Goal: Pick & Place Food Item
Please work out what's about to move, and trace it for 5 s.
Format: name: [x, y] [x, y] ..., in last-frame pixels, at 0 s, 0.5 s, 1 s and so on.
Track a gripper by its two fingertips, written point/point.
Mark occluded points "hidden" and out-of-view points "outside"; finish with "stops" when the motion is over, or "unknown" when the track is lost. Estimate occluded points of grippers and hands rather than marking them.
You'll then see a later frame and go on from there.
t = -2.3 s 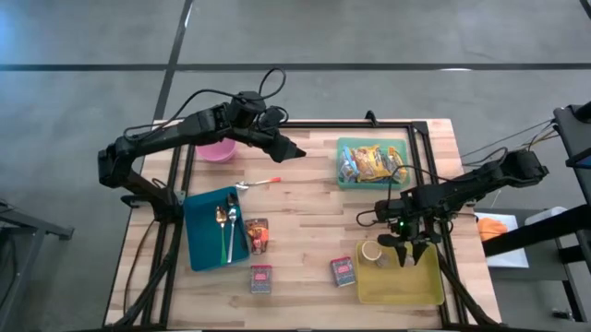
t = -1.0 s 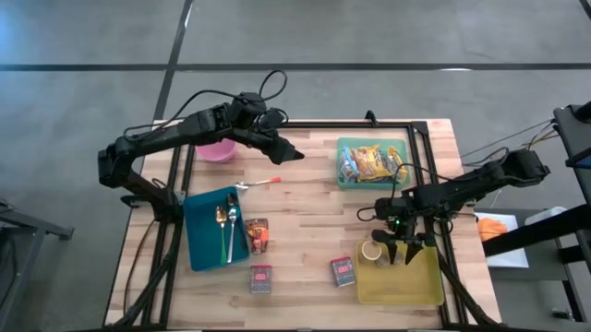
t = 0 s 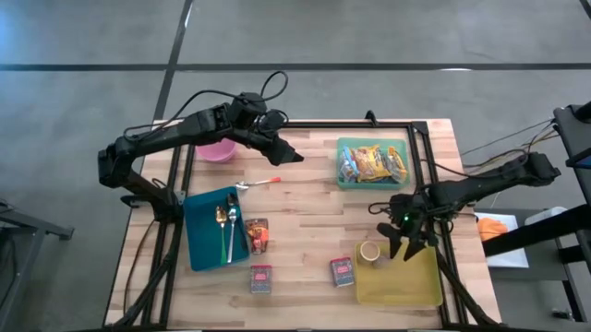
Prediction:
spice container with pink lid: [342, 271] [342, 271] [342, 271] [342, 272] [343, 272] [343, 272] [343, 272] [343, 272] [335, 266] [327, 258] [326, 256]
robot's left gripper: [294, 151]/[302, 159] [293, 159]/[300, 167] [275, 175]/[283, 184] [271, 173]/[279, 184] [265, 173]/[274, 185] stops
robot's right gripper: [391, 259]/[404, 261] [393, 249]/[402, 247] [370, 237]/[373, 226] [348, 244]/[348, 231] [343, 255]/[344, 242] [343, 266]/[344, 253] [338, 265]/[336, 252] [347, 266]/[344, 253] [344, 266]/[340, 253] [330, 246]/[326, 233] [324, 245]/[330, 233]

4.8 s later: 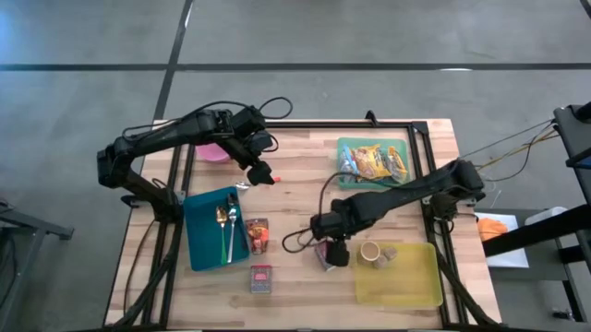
robot's left gripper: [263, 170]/[273, 183] [261, 169]/[271, 183] [255, 169]/[262, 185] stops
robot's right gripper: [329, 245]/[331, 232] [317, 248]/[326, 240] [312, 266]/[324, 261] [301, 264]/[313, 259] [301, 257]/[313, 252] [316, 242]/[330, 240] [323, 255]/[335, 249] [320, 263]/[337, 254] [314, 269]/[335, 258] stops

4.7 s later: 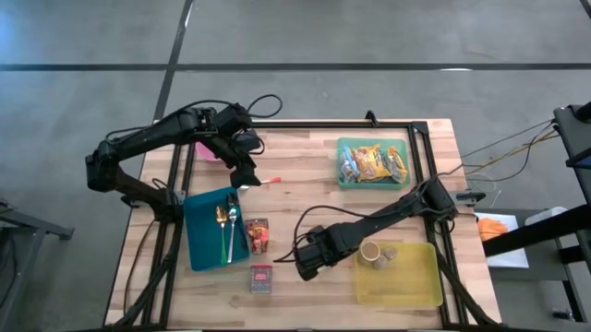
spice container with pink lid: [317, 255] [317, 255] [317, 255] [316, 254] [315, 252] [313, 252] [312, 252] [313, 253] [312, 252] [314, 231] [328, 190]
robot's left gripper: [254, 167]/[259, 184] [254, 167]/[259, 184] [254, 167]/[259, 184] [255, 167]/[260, 184] [255, 167]/[260, 184] [255, 167]/[260, 184] [255, 167]/[260, 184] [255, 167]/[260, 184] [255, 167]/[260, 184] [266, 162]/[274, 175] [282, 145]/[297, 151]
robot's right gripper: [313, 268]/[334, 256] [312, 269]/[332, 258] [311, 269]/[330, 258] [312, 270]/[331, 257] [314, 266]/[330, 255] [313, 267]/[325, 254] [315, 266]/[326, 253] [316, 270]/[324, 256] [317, 279]/[321, 262] [304, 242]/[313, 227] [317, 195]/[333, 186]

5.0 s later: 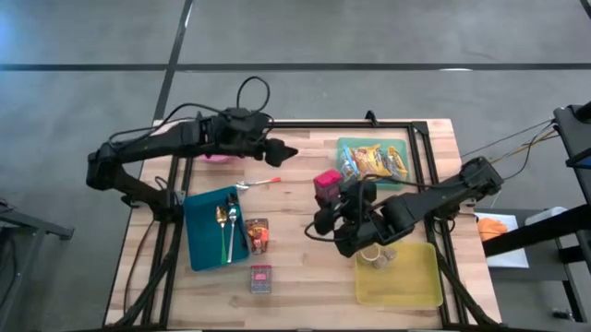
spice container with pink lid: [328, 190] [328, 180] [313, 202] [302, 220] [304, 211] [307, 202] [310, 193] [311, 186] [310, 184] [305, 186] [301, 188]
robot's left gripper: [282, 145]/[297, 151] [291, 149]/[305, 162] [295, 179]/[300, 193] [296, 200]/[286, 222] [304, 201]/[291, 224] [311, 194]/[299, 212] [312, 185]/[300, 205] [312, 175]/[307, 191] [312, 174]/[306, 193] [312, 173]/[307, 191] [312, 179]/[304, 194]
robot's right gripper: [317, 195]/[333, 186] [317, 184]/[333, 175] [307, 214]/[317, 199] [301, 241]/[305, 225] [296, 230]/[299, 212] [301, 213]/[305, 195] [302, 204]/[307, 188] [301, 203]/[308, 187] [301, 202]/[307, 187] [294, 205]/[300, 191] [290, 206]/[296, 192]

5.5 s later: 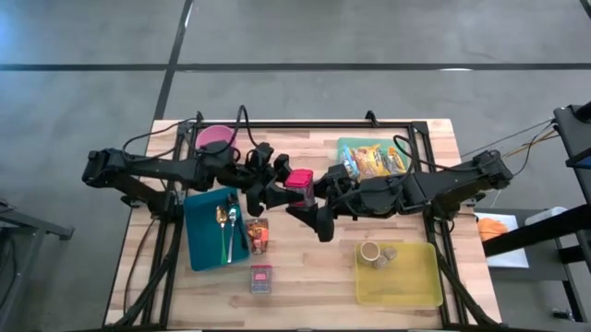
spice container with pink lid: [300, 189] [282, 210] [270, 234] [271, 243] [272, 244] [272, 244] [272, 244] [270, 244] [271, 247] [279, 257] [309, 259]
robot's left gripper: [311, 184]/[304, 198] [292, 206]/[283, 215] [279, 233]/[268, 239] [282, 245]/[271, 249] [285, 245]/[274, 248] [284, 246]/[272, 249] [283, 247]/[270, 250] [281, 248]/[267, 250] [281, 248]/[263, 251] [278, 249]/[261, 251] [263, 251]/[244, 251]
robot's right gripper: [287, 208]/[296, 189] [299, 228]/[304, 203] [308, 239]/[303, 206] [304, 247]/[294, 214] [294, 258]/[282, 225] [287, 251]/[276, 219] [285, 255]/[273, 225] [282, 248]/[276, 232] [285, 252]/[278, 236] [290, 257]/[283, 241] [304, 254]/[297, 238]

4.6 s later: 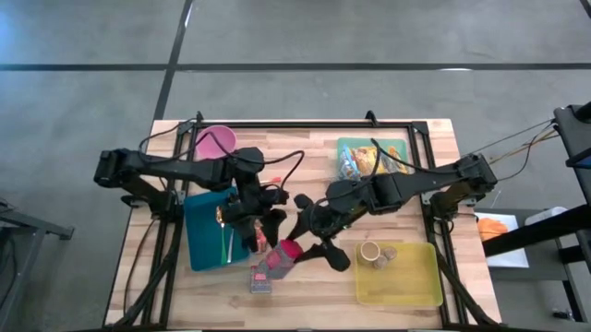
spice container with pink lid: [281, 259] [317, 258] [353, 258] [387, 257] [401, 262] [393, 276] [379, 281] [375, 276] stops
robot's left gripper: [275, 251]/[256, 252] [260, 251]/[239, 251] [262, 239]/[248, 244] [257, 196]/[253, 209] [252, 184]/[252, 197] [251, 185]/[251, 198] [251, 184]/[251, 198] [250, 186]/[250, 200] [249, 186]/[250, 200] [246, 192]/[250, 205] [254, 211]/[260, 224]
robot's right gripper: [293, 259]/[286, 243] [308, 250]/[302, 234] [348, 251]/[350, 238] [391, 261]/[398, 250] [409, 264]/[420, 255] [395, 285]/[404, 275] [380, 288]/[387, 276] [373, 286]/[381, 270] [371, 289]/[383, 268] [371, 293]/[383, 271] [382, 299]/[394, 275]

